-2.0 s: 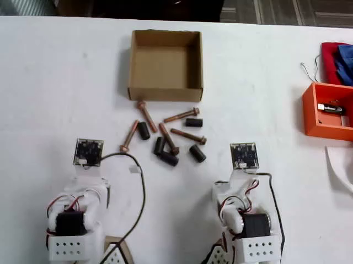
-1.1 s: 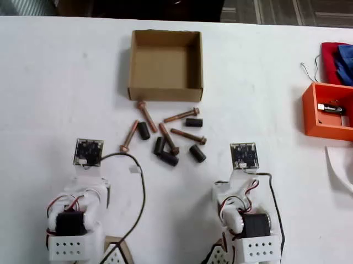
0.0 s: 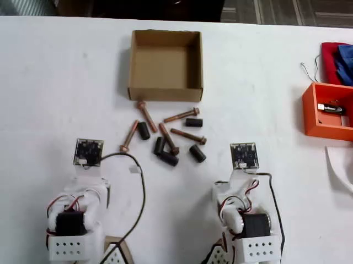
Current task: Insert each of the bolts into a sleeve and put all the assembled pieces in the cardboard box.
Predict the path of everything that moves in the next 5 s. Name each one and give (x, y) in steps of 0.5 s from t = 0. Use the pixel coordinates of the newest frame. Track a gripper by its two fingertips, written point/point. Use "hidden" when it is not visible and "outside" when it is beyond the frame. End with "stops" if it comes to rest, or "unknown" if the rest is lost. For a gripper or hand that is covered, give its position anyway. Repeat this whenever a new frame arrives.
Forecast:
right gripper: (226, 184)/(233, 183) (233, 160)/(245, 156) (240, 136)/(257, 129) (236, 127)/(256, 118) (215, 139)/(234, 129) (195, 152)/(213, 140) (194, 156)/(211, 145) (193, 158)/(207, 148) (194, 157)/(203, 150) (199, 154)/(209, 147) (205, 152)/(215, 145)

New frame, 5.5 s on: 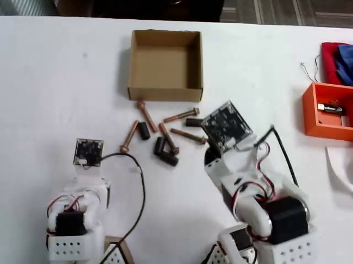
copper bolt: (129, 136) (129, 136) (129, 136) (130, 137) (131, 138) (133, 138) (136, 139) (132, 140) (97, 130) (79, 146) (78, 139)
black sleeve: (143, 131) (143, 131) (143, 131) (144, 131) (144, 131) (144, 131) (145, 131) (149, 135) stops
left gripper: (93, 182)/(99, 182) (80, 178)/(87, 177) (65, 155)/(76, 153) (79, 131)/(95, 131) (100, 135)/(114, 140) (115, 138)/(128, 146) (120, 140)/(133, 149) (123, 144)/(131, 149) (87, 134)/(93, 139) (71, 146)/(74, 152) (70, 138)/(72, 145)
right gripper: (211, 149)/(221, 143) (216, 150)/(226, 145) (224, 146)/(235, 142) stops

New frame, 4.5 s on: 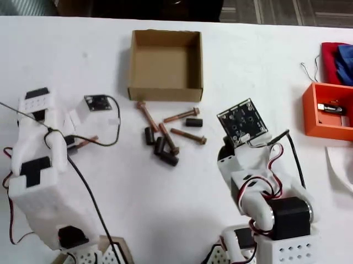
copper bolt: (79, 146) (78, 139) (73, 120) (71, 112) hidden (70, 108) stops
left gripper: (71, 146)/(74, 152) (70, 138)/(72, 145) (64, 121)/(68, 127) (62, 114)/(66, 118) (62, 113)/(66, 114) (62, 115)/(61, 110) (62, 118)/(59, 110) (62, 115)/(59, 109) stops

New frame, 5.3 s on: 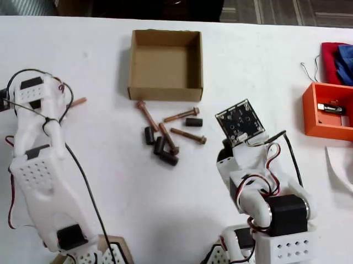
copper bolt: (68, 107) (75, 113) (100, 123) (116, 134) (117, 150) (121, 155) (122, 153) hidden hidden (81, 124) (97, 118)
black sleeve: (228, 145) (228, 143) (227, 130) (223, 127) (222, 131) (222, 131) (222, 133) (223, 134) (224, 135) (224, 135) (211, 136)
left gripper: (61, 114)/(58, 108) (65, 117)/(68, 113) (94, 133)/(101, 135) (113, 133)/(120, 136) (116, 140)/(123, 142) (122, 144)/(128, 147) (122, 141)/(129, 144) (117, 129)/(125, 132) (112, 118)/(121, 120) (90, 120)/(99, 121) (89, 116)/(98, 115)
right gripper: (223, 148)/(234, 144) (223, 146)/(234, 141) (221, 132)/(232, 129) (217, 129)/(229, 126) (216, 133)/(228, 130) (215, 133)/(228, 130) (215, 134)/(228, 131) (216, 134)/(229, 132) (217, 135)/(229, 132) (217, 135)/(230, 132) (204, 136)/(216, 133)

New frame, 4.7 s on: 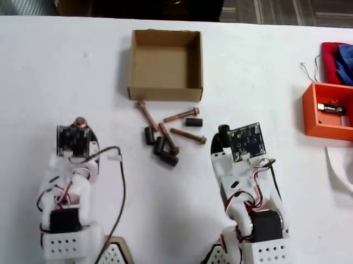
copper bolt: (81, 124) (108, 114) (167, 91) (180, 81) (183, 79) (198, 79) (209, 78) (211, 83) (211, 94) (209, 104) (209, 107)
black sleeve: (224, 135) (201, 137) (205, 133) (213, 121) (210, 112) (208, 110) (208, 111) (208, 111) hidden hidden hidden
left gripper: (77, 125)/(86, 125) (97, 109)/(106, 108) (154, 80)/(167, 81) (167, 69)/(180, 69) (172, 69)/(185, 69) (192, 74)/(205, 78) (203, 72)/(215, 77) (205, 77)/(217, 82) (205, 89)/(216, 95) (202, 100)/(214, 106) (198, 96)/(217, 104)
right gripper: (217, 135)/(230, 132) (195, 137)/(207, 134) (199, 133)/(211, 129) (206, 119)/(220, 116) (203, 112)/(216, 108) stops

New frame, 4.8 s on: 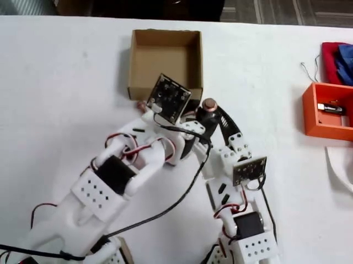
copper bolt: (209, 107) hidden hidden (217, 73) (202, 53) (189, 53) (185, 60) (182, 66) (181, 67) hidden hidden
left gripper: (202, 104)/(215, 110) (190, 84)/(220, 94) (106, 111)/(134, 114) (57, 141)/(83, 139) (63, 156)/(85, 155) (68, 157)/(88, 156) stops
right gripper: (201, 111)/(215, 107) (201, 111)/(215, 107) (208, 102)/(222, 99) (211, 78)/(224, 75) (198, 59)/(210, 57) (186, 62)/(197, 59) (182, 67)/(193, 64) (181, 73)/(192, 70) (179, 74)/(190, 71) (179, 76)/(193, 73) (178, 78)/(196, 73)

